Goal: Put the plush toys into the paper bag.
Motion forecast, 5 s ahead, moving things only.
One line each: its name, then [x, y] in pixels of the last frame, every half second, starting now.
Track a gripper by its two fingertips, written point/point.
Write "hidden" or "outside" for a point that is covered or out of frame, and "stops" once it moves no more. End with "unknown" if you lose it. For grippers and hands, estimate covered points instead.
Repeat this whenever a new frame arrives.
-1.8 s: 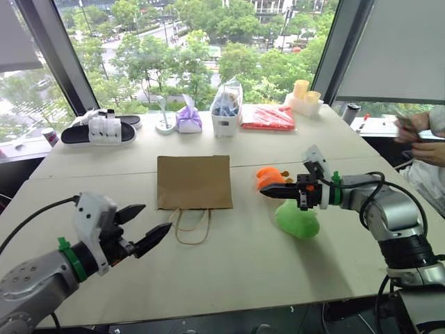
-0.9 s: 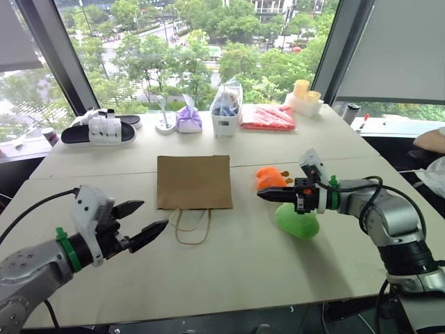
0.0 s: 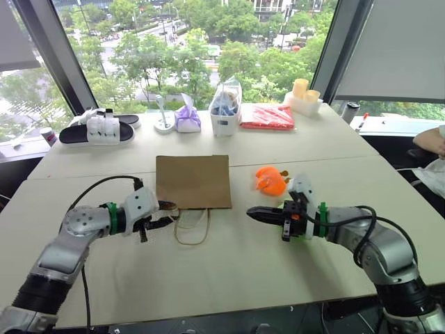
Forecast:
brown paper bag: [194, 183] [194, 182] [187, 180] [179, 177] [184, 185] [189, 191] [193, 195] [192, 194] [188, 187] [187, 185] [192, 192]
green plush toy: [297, 219] [297, 219] [297, 219] [297, 219] [297, 219] [297, 218] [291, 216] [233, 210] [192, 200] [188, 197] [194, 201]
left gripper: [176, 205]/[174, 219] [184, 184]/[186, 186] [171, 138]/[173, 141] [159, 92]/[161, 95] [172, 125]/[174, 128] [184, 154]/[186, 157] [192, 174]/[194, 177] [194, 162]/[196, 165] [200, 161]/[202, 164] [197, 164]/[199, 166] [191, 166]/[192, 169]
right gripper: [246, 213]/[248, 211] [220, 212]/[222, 210] [210, 209]/[212, 207] [200, 207]/[202, 205] [227, 211]/[232, 205] [261, 215]/[270, 205] [283, 217]/[294, 205] [227, 211]/[236, 203] [183, 200]/[191, 192] [200, 190]/[212, 180] [244, 183]/[261, 169]

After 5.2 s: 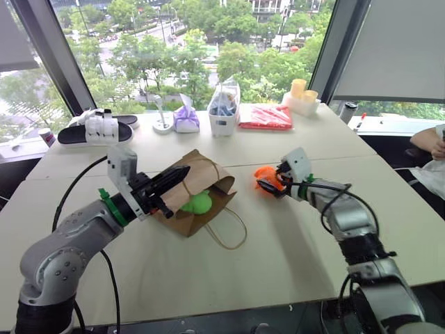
brown paper bag: [193, 193] [193, 193] [191, 192] [191, 193] [187, 194] [189, 194] [189, 195] [190, 195] [195, 183] [212, 190] [215, 192]
green plush toy: [195, 202] [195, 202] [195, 202] [194, 202] [190, 203] [192, 203] [191, 204] [192, 203] [199, 188] [214, 188] [218, 188]
orange plush toy: [270, 180] [267, 177] [262, 196] [215, 191] [205, 188] [213, 191] [212, 194] [213, 194] [215, 170] [218, 167] [220, 170]
left gripper: [188, 166]/[190, 168] [189, 164]/[191, 167] [184, 156]/[186, 159] [190, 159]/[191, 162] [192, 160]/[194, 163] [192, 162]/[193, 165] [191, 162]/[192, 165] [191, 161]/[193, 164] [191, 147]/[193, 150] [188, 145]/[190, 148] [181, 169]/[188, 174]
right gripper: [257, 181]/[273, 168] [257, 180]/[265, 172] [253, 199]/[261, 191] [206, 195]/[215, 187] [189, 189]/[200, 181] [193, 191]/[214, 176] [221, 210]/[232, 198] [232, 218]/[236, 213] [245, 169]/[247, 167] [251, 148]/[253, 146] [263, 141]/[267, 138]

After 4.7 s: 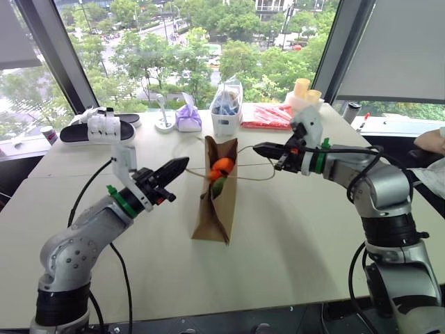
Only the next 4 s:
brown paper bag: [216, 193] [214, 192] [211, 191] [211, 191] [212, 190] [216, 186] [219, 191] [223, 196] [225, 198]
orange plush toy: [221, 169] [219, 171] [216, 173] [213, 173] [212, 173] hidden hidden hidden hidden
left gripper: [188, 157]/[189, 159] [176, 177]/[187, 184] [175, 199]/[194, 211] [188, 198]/[210, 207] [200, 196]/[216, 202] [206, 193]/[209, 194] [198, 185]/[202, 194] [190, 177]/[194, 194] [184, 174]/[188, 193]
right gripper: [252, 148]/[254, 146] [270, 135]/[276, 133] [277, 148]/[295, 143] [240, 166]/[248, 163] [220, 178]/[222, 176] [234, 175]/[236, 173] [257, 187]/[259, 185] [280, 199]/[282, 196] [287, 203]/[289, 201]

